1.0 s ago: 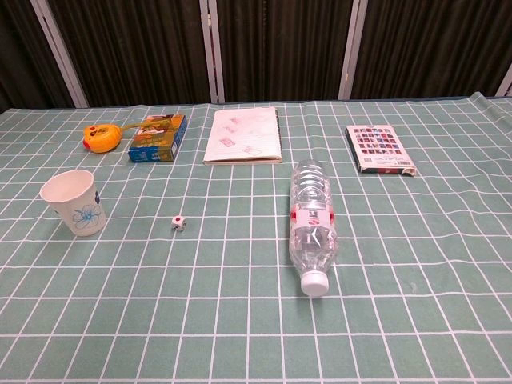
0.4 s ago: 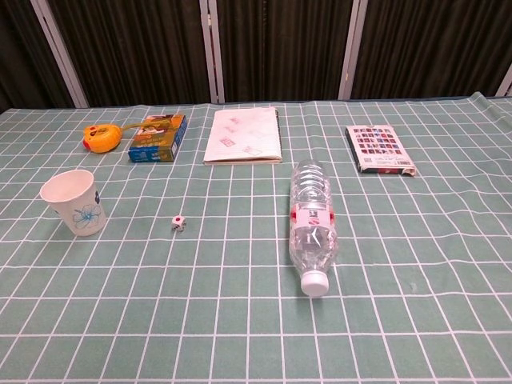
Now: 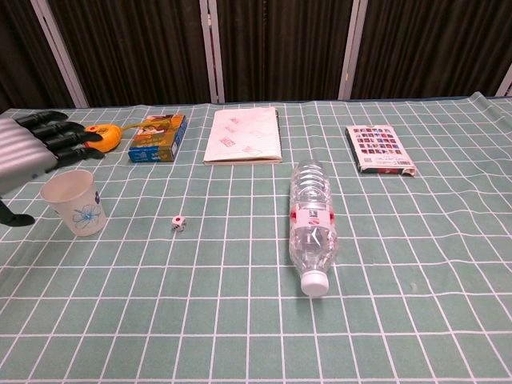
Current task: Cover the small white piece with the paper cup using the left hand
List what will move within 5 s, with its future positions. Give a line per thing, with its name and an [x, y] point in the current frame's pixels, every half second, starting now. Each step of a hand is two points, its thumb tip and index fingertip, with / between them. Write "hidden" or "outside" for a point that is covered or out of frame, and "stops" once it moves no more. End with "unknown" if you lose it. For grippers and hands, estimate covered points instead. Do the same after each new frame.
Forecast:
white floral paper cup: [75, 202] [75, 202] [62, 200] [71, 196] [89, 202] [100, 186] [103, 184] [104, 184] [98, 184] [107, 183] [152, 181]
five-fingered robot hand: [34, 220]/[104, 155] [67, 229]/[104, 202] [59, 221]/[75, 193] [75, 203]/[74, 178] [74, 214]/[91, 140] [66, 212]/[108, 127] [76, 208]/[135, 145] [88, 210]/[144, 163] [98, 210]/[133, 174] [114, 197]/[131, 167] [154, 179]/[155, 151]

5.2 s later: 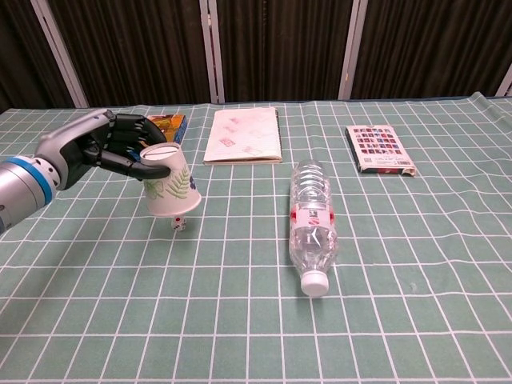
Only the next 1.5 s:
white floral paper cup: [170, 181] [172, 200] [171, 206] [171, 206]
five-fingered robot hand: [170, 171]/[165, 145] [172, 193]/[167, 145] [135, 173]/[129, 88] [84, 134]/[78, 40]

